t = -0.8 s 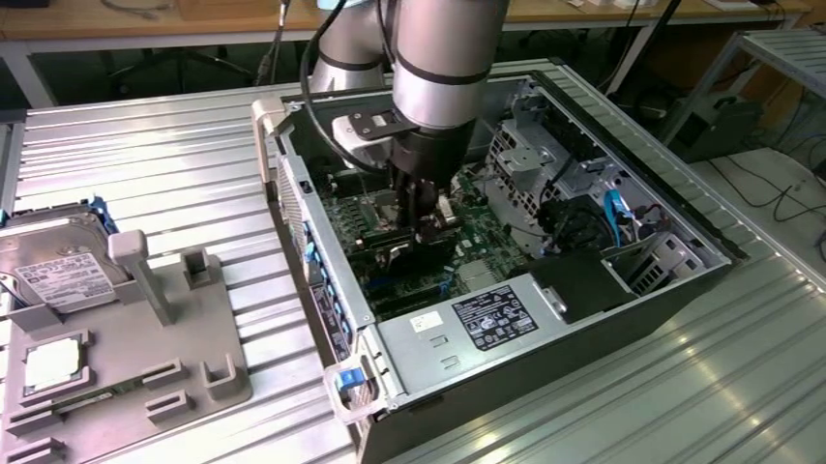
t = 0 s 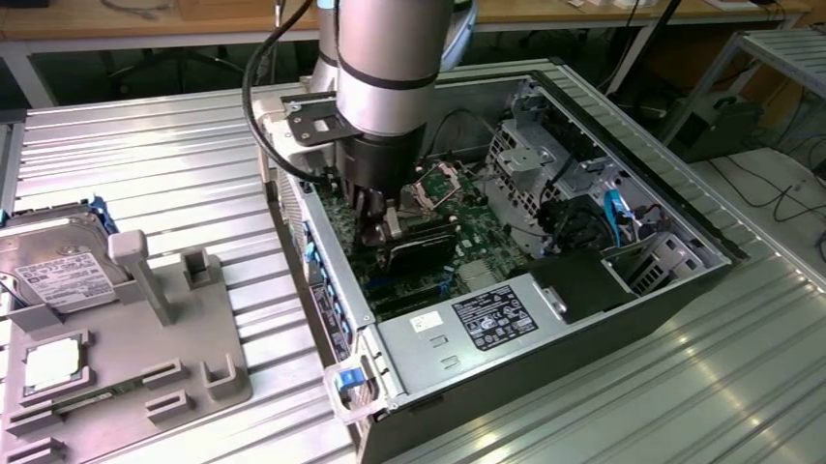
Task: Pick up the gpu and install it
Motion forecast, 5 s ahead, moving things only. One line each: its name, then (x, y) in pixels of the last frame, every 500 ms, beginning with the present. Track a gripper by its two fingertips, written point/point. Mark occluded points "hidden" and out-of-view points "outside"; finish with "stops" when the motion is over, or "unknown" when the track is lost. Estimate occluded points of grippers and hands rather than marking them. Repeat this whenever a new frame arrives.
gripper: (366, 247)/(367, 247) (357, 255)/(357, 256) (357, 257)/(357, 258) (358, 252)/(358, 252) (358, 248)/(358, 248) (353, 243)/(353, 244) (348, 239)/(348, 239) stops

